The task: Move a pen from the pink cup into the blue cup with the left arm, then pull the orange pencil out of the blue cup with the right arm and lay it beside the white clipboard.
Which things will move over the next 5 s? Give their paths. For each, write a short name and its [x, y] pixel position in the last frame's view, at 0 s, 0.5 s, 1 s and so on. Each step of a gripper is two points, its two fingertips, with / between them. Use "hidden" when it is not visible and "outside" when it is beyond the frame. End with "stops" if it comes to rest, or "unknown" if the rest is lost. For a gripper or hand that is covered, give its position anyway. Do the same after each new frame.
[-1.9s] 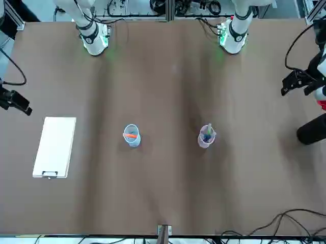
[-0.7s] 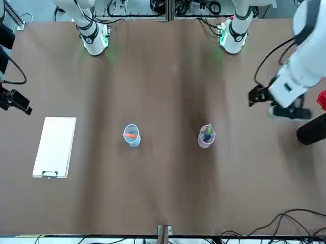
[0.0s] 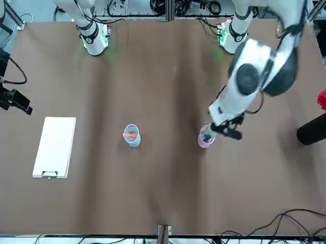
right gripper: [211, 128]/[215, 132] [200, 134]/[208, 137] [199, 135]/[207, 140] [198, 135]/[206, 141] [199, 135]/[205, 140] [200, 136]/[204, 139] [201, 136]/[204, 138] [201, 136]/[204, 138] [201, 135]/[203, 137] [198, 130]/[201, 132] [181, 121]/[184, 123]

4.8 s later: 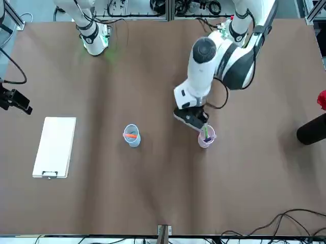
blue pen: hidden [152, 115] [143, 117] [134, 122] [133, 129] [132, 133] [130, 135] stops
left gripper: [30, 114]/[32, 109] [30, 114]/[32, 109] [31, 114]/[33, 109] [31, 114]/[33, 109] [31, 114]/[33, 109] [31, 114]/[33, 109] [43, 116]/[45, 111] [73, 123]/[74, 119] [103, 131]/[103, 126] [117, 128]/[117, 124] [120, 127]/[121, 123]
right gripper: [194, 125]/[196, 126] [162, 116]/[166, 118] [141, 115]/[145, 116] [132, 120]/[137, 121] [133, 126]/[138, 127] [132, 128]/[140, 130] [142, 125]/[155, 129] [176, 121]/[185, 127] [211, 118]/[215, 124] [252, 113]/[253, 119] [271, 100]/[273, 105]

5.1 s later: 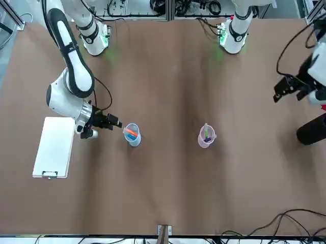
orange pencil: [131, 132] [131, 132] [131, 132] [131, 132] [132, 132] [132, 132] [132, 132] [133, 132] [133, 132] [133, 131] [126, 127]
left gripper: [121, 128]/[122, 124] [123, 129]/[124, 125] [124, 129]/[125, 125] [125, 130]/[127, 126] [126, 130]/[128, 126] [128, 130]/[129, 126] [128, 129]/[129, 126] [128, 129]/[129, 127] [128, 129]/[129, 127] [127, 128]/[128, 126] [120, 124]/[121, 122]
right gripper: [274, 97]/[276, 102] [268, 88]/[270, 94] [269, 89]/[270, 94] stops

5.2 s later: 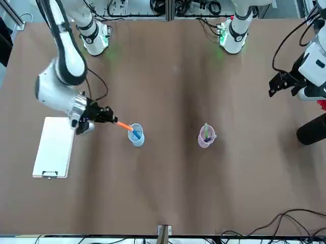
orange pencil: [123, 126] [93, 115] [85, 116] [85, 127] [85, 131] [85, 139] [85, 148] [84, 151] stops
left gripper: [116, 123]/[117, 120] [85, 113]/[86, 110] [81, 117]/[81, 115] [81, 128]/[81, 126] [83, 136]/[82, 134] [85, 146]/[83, 144] [86, 157]/[84, 154] [85, 160]/[83, 157] [81, 159]/[79, 154] [59, 156]/[58, 150] [38, 141]/[39, 135]

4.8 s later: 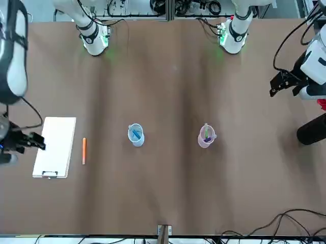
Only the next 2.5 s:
left gripper: [45, 149]/[44, 142] [28, 129]/[30, 124] [27, 124]/[30, 119] [27, 120]/[30, 115] [27, 116]/[30, 111] [28, 115]/[31, 110]
right gripper: [270, 91]/[271, 97] [270, 91]/[271, 97] [273, 92]/[274, 97] [275, 92]/[277, 97] stops

